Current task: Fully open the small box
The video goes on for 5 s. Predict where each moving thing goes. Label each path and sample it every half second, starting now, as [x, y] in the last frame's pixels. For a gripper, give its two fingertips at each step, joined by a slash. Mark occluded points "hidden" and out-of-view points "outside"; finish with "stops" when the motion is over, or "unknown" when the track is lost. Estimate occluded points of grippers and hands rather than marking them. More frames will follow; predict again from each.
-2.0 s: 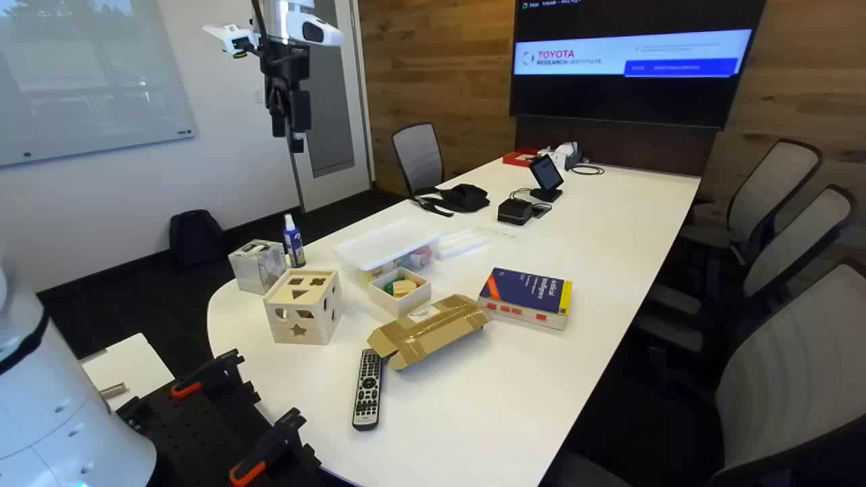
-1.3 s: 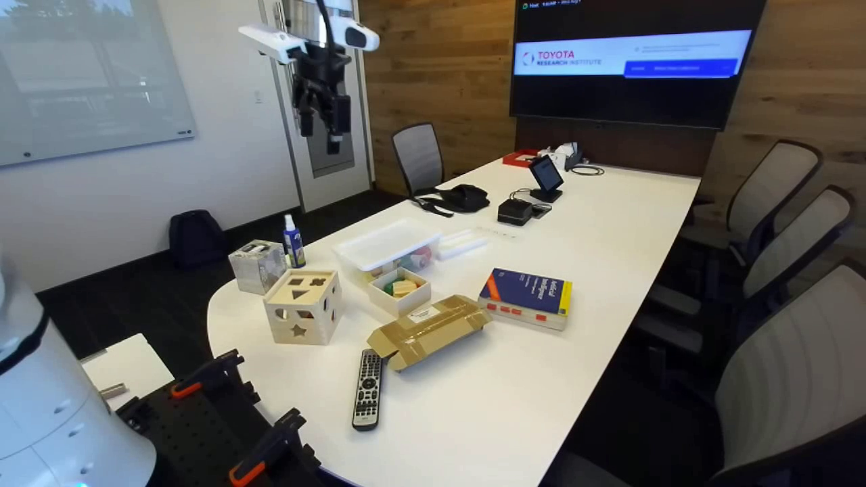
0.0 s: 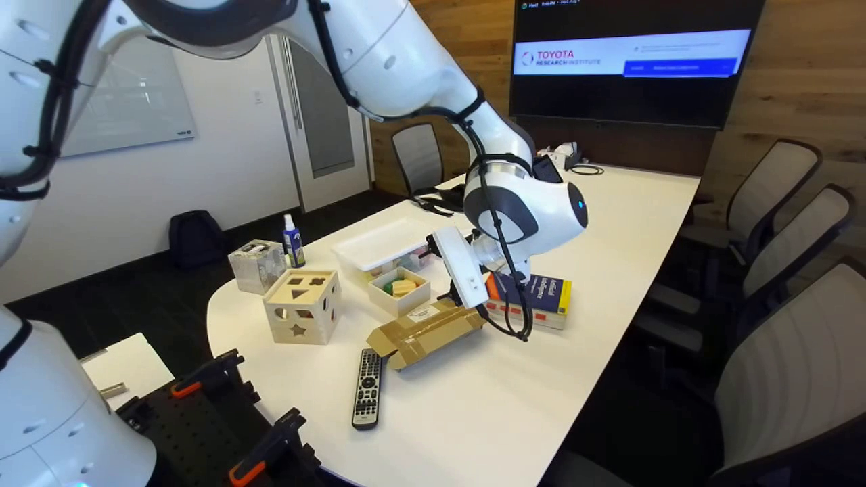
small brown cardboard box: [428, 331] [428, 331] [428, 331] [426, 330] [425, 329] [424, 326] [420, 320] [415, 313] stops
gripper: [440, 298]/[423, 261] [444, 326]/[430, 290] [445, 349]/[435, 313] [445, 356]/[437, 320] [437, 337]/[430, 302] [444, 315]/[432, 281] [408, 292]/[397, 259] [377, 287]/[362, 257] [368, 286]/[349, 259] [363, 294]/[341, 269] [350, 303]/[329, 278]

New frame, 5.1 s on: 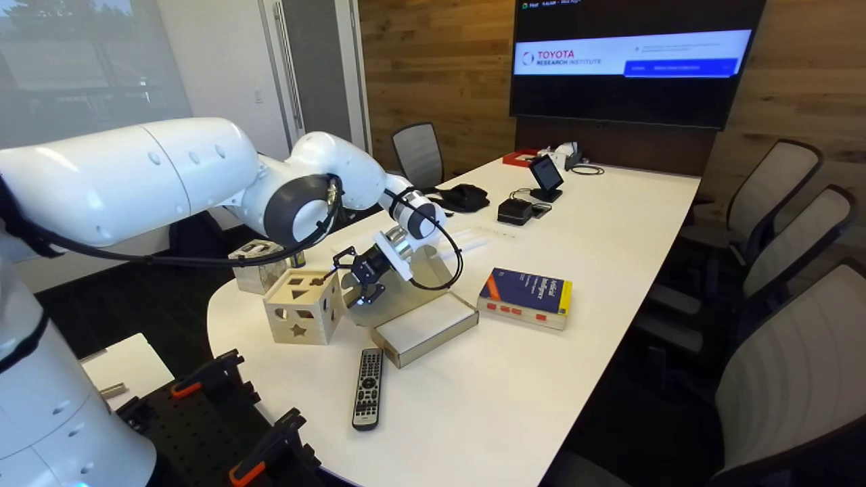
gripper: [347, 306]/[326, 280] [339, 311]/[318, 284] [334, 320]/[313, 291] [348, 308]/[326, 280] [369, 283]/[345, 259] [391, 279]/[366, 259] [397, 281]/[371, 265] [392, 295]/[367, 280] [393, 294]/[368, 279] [406, 270]/[380, 255] [419, 241]/[393, 225]

